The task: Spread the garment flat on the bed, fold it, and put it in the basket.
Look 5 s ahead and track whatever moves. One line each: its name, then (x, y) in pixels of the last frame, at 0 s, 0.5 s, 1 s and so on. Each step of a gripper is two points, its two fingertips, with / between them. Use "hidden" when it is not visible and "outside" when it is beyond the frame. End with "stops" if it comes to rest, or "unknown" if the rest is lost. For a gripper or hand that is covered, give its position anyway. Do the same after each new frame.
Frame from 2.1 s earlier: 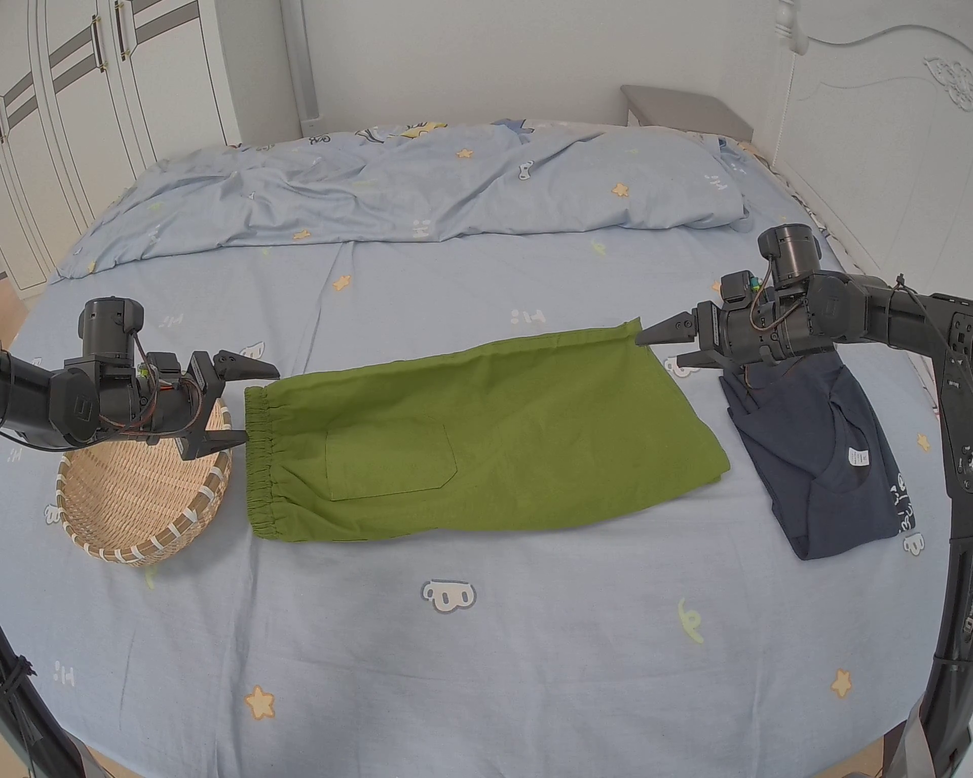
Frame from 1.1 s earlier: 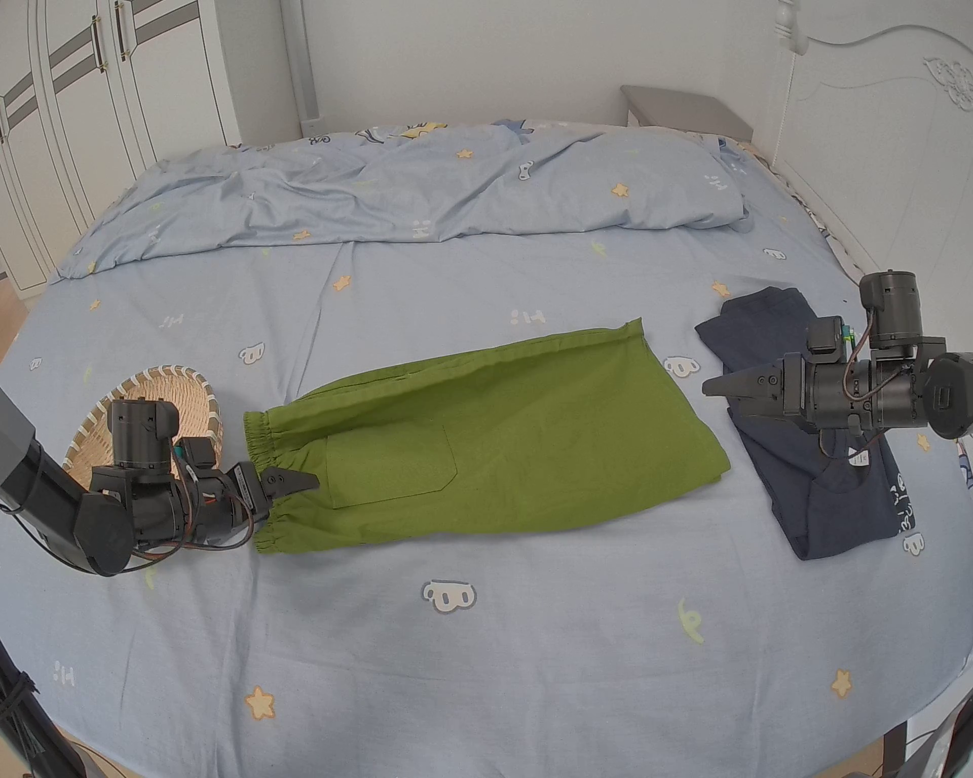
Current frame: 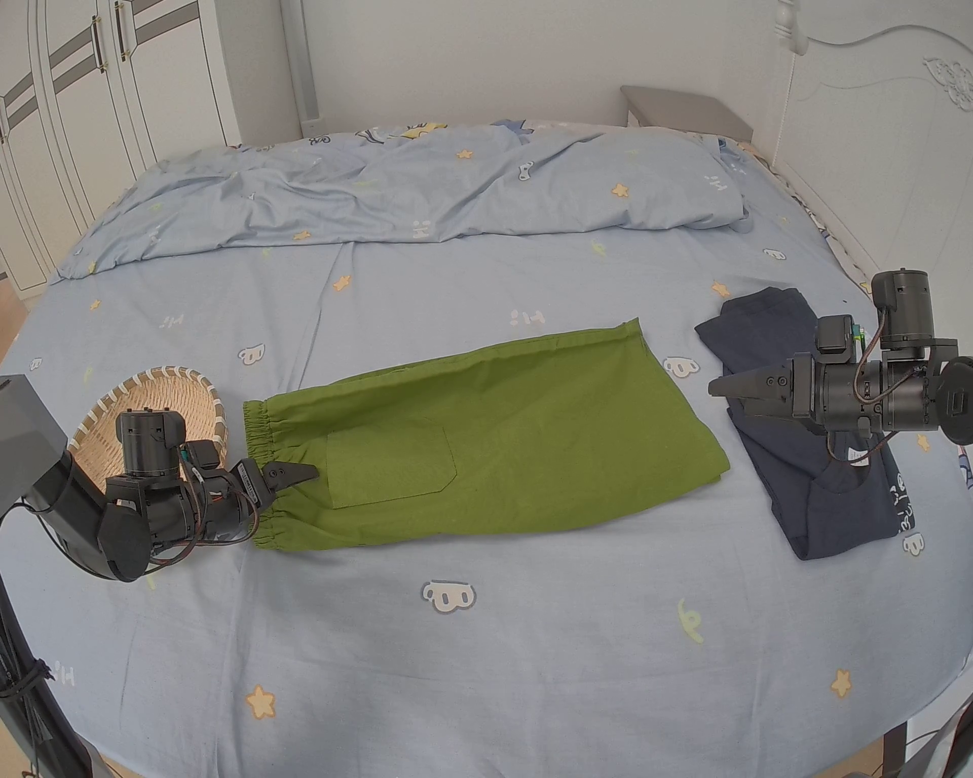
green shorts: (488, 442) (487, 440) (485, 438) (480, 434) (478, 433) (479, 433) (484, 443) (495, 507) (506, 577) (503, 616) (482, 618)
robot's left gripper: (267, 502)/(309, 469) (285, 495)/(311, 462) (297, 475)/(301, 469) (293, 462)/(297, 455) (292, 459)/(296, 452) (292, 459)/(296, 452) (291, 469)/(296, 462) (281, 521)/(286, 515) (273, 605)/(278, 601) (264, 627)/(270, 623) (249, 628)/(255, 625)
robot's right gripper: (707, 391)/(741, 409) (706, 392)/(741, 409) (705, 402)/(741, 422) (693, 448)/(729, 465) (675, 449)/(701, 472) (677, 460)/(686, 475) (690, 470)/(692, 474) (722, 543)/(724, 546) (740, 657)/(741, 658) (738, 692)/(743, 691) (750, 623)/(766, 633)

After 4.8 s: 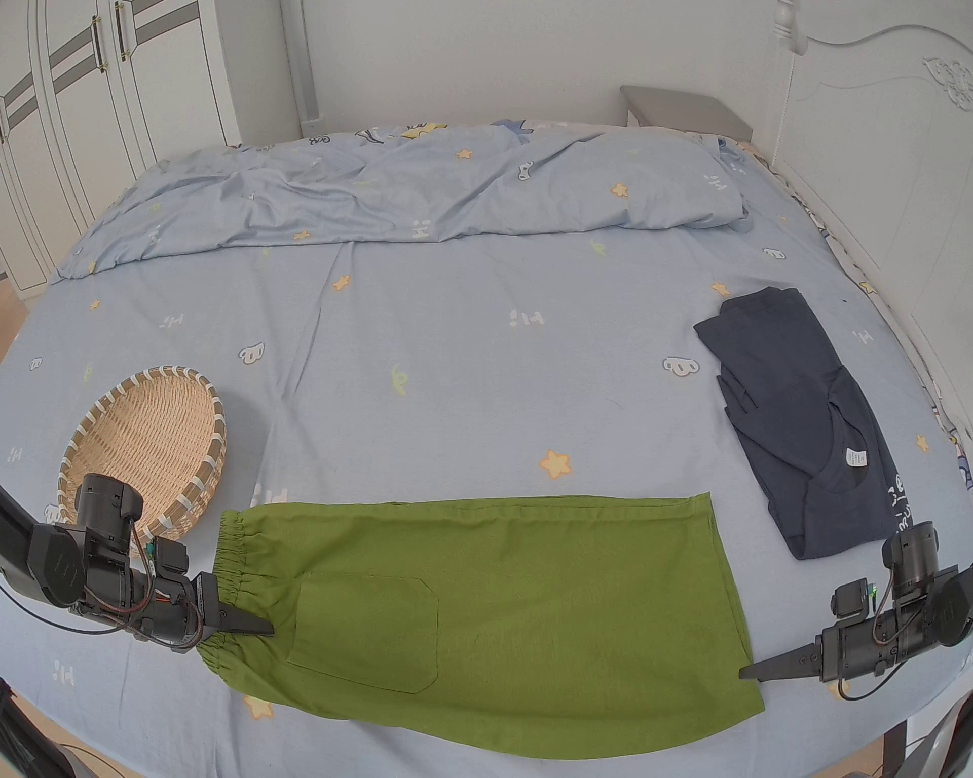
green shorts: (494, 618) (464, 617) (454, 612) (444, 607) (470, 611) (505, 616) (535, 623) (549, 635) stops
robot's left gripper: (259, 627)/(265, 623) (227, 591)/(234, 588) (188, 563)/(196, 562) (209, 540)/(219, 541) (313, 508)/(328, 510) (479, 553)/(497, 557) (547, 591)/(565, 595) (592, 591)/(706, 593) (519, 544)/(622, 517) (376, 563)/(438, 536) (391, 584)/(448, 560)
robot's right gripper: (737, 675)/(755, 676) (764, 512)/(781, 529) (763, 484)/(782, 499) (763, 485)/(783, 500) (748, 504)/(773, 514) (740, 513)/(768, 521) (743, 510)/(770, 518) (743, 509)/(770, 518) (722, 535)/(749, 538) (588, 681)/(637, 651) (568, 747)/(623, 717)

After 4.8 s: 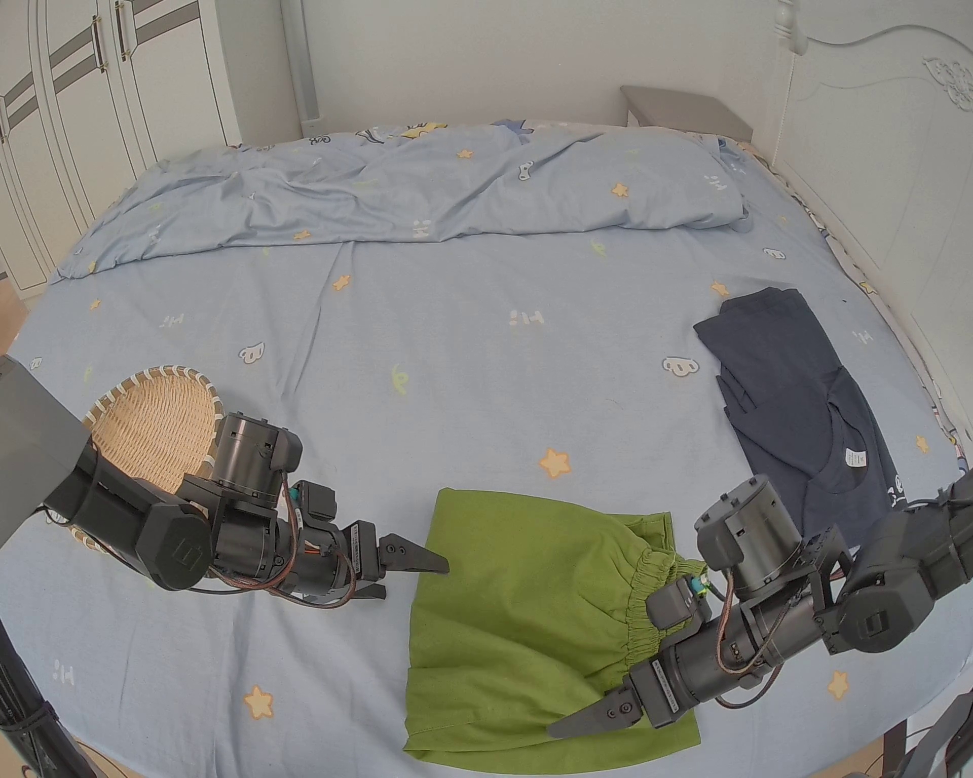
green shorts: (549, 635) (563, 634) (567, 632) (568, 631) (567, 627) (539, 608) (496, 580) (448, 550) (457, 552) (465, 554) (467, 568)
robot's left gripper: (381, 584)/(440, 561) (411, 592)/(469, 568) (452, 615)/(512, 596) (479, 632)/(538, 613) (505, 633)/(510, 631) (484, 617)/(489, 614) (433, 547)/(438, 544) (391, 510)/(395, 507) (391, 503)/(396, 500) (400, 511)/(405, 508) (435, 535)/(442, 535)
robot's right gripper: (547, 730)/(603, 698) (612, 727)/(661, 702) (629, 696)/(674, 680) (628, 693)/(672, 678) (627, 690)/(670, 675) (640, 543)/(682, 551) (677, 471)/(713, 490) (676, 473)/(712, 491) (676, 473)/(712, 492) (682, 473)/(716, 491) (693, 466)/(725, 484)

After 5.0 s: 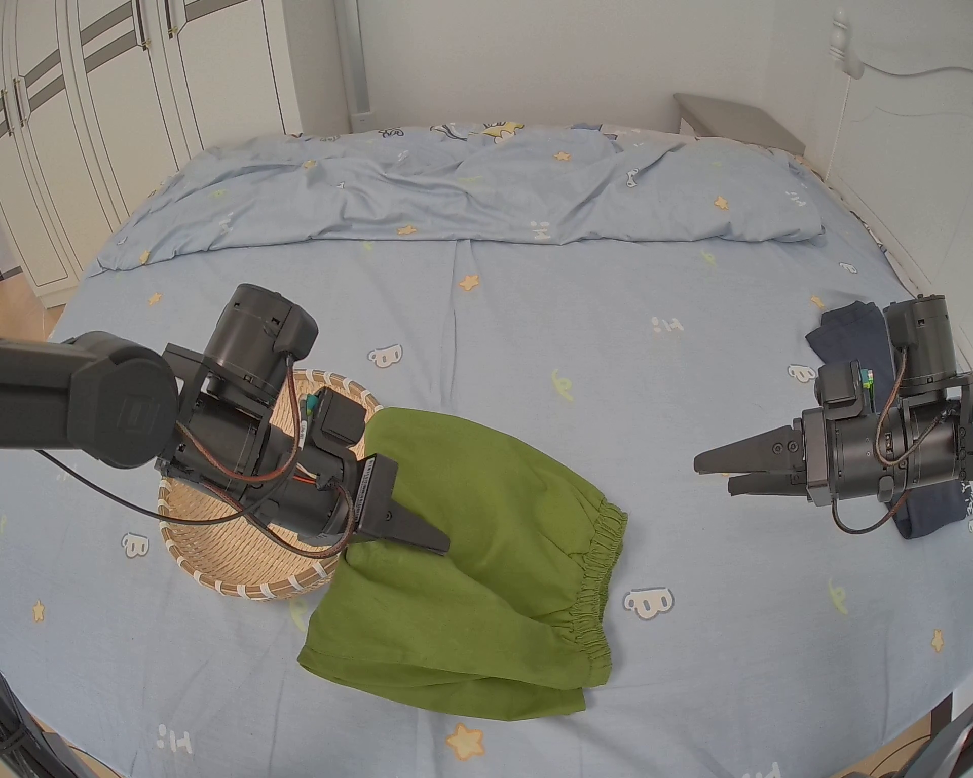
green shorts: (467, 568) (424, 509) (369, 424) (345, 446) (321, 468) (300, 476) stops
robot's left gripper: (435, 535)/(442, 535) (408, 449)/(415, 448) (336, 337)/(341, 335) (269, 336)/(274, 333) (233, 462)/(236, 459) (236, 502)/(240, 499) (240, 516)/(259, 504) (200, 499)/(255, 468) (186, 471)/(244, 437) (136, 458)/(209, 436) (11, 524)/(72, 531)
robot's right gripper: (693, 466)/(725, 484) (699, 460)/(731, 477) (705, 454)/(735, 472) (712, 448)/(741, 466) (713, 451)/(742, 468) (712, 453)/(741, 469) (711, 457)/(740, 472) (711, 457)/(740, 472) (711, 457)/(740, 472) (797, 537)/(811, 509) (915, 674)/(923, 597)

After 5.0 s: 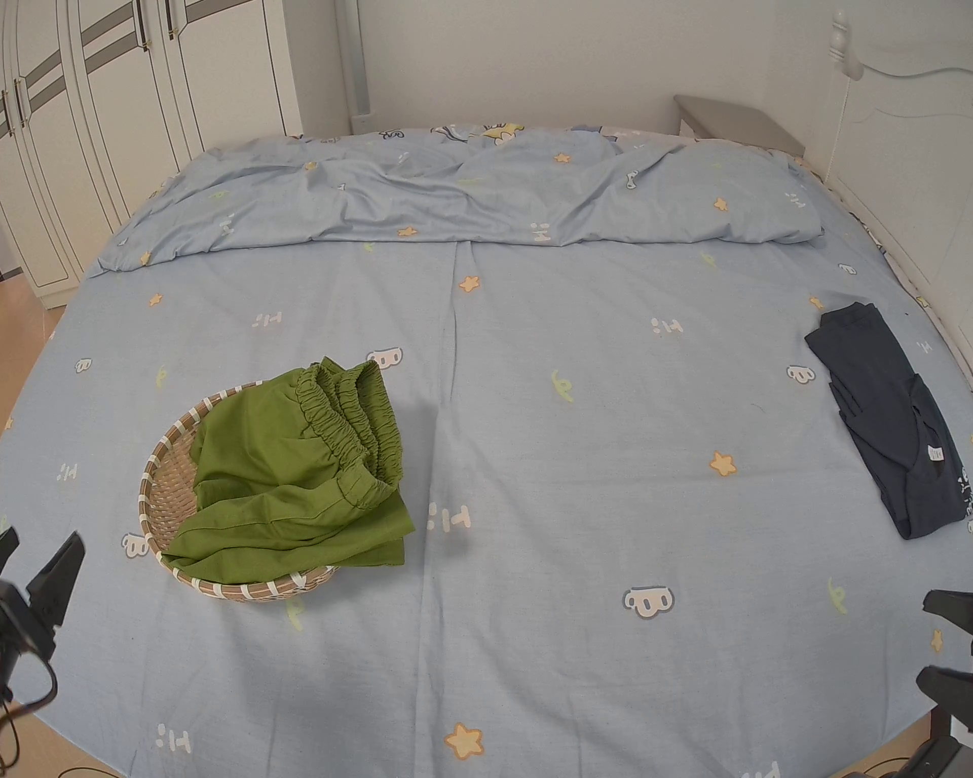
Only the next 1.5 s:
robot's left gripper: (11, 524)/(72, 531) (13, 642)/(69, 652) (51, 654)/(124, 701) (50, 654)/(123, 699)
robot's right gripper: (915, 674)/(923, 597) (912, 704)/(940, 632) (885, 689)/(935, 629) (907, 659)/(960, 618)

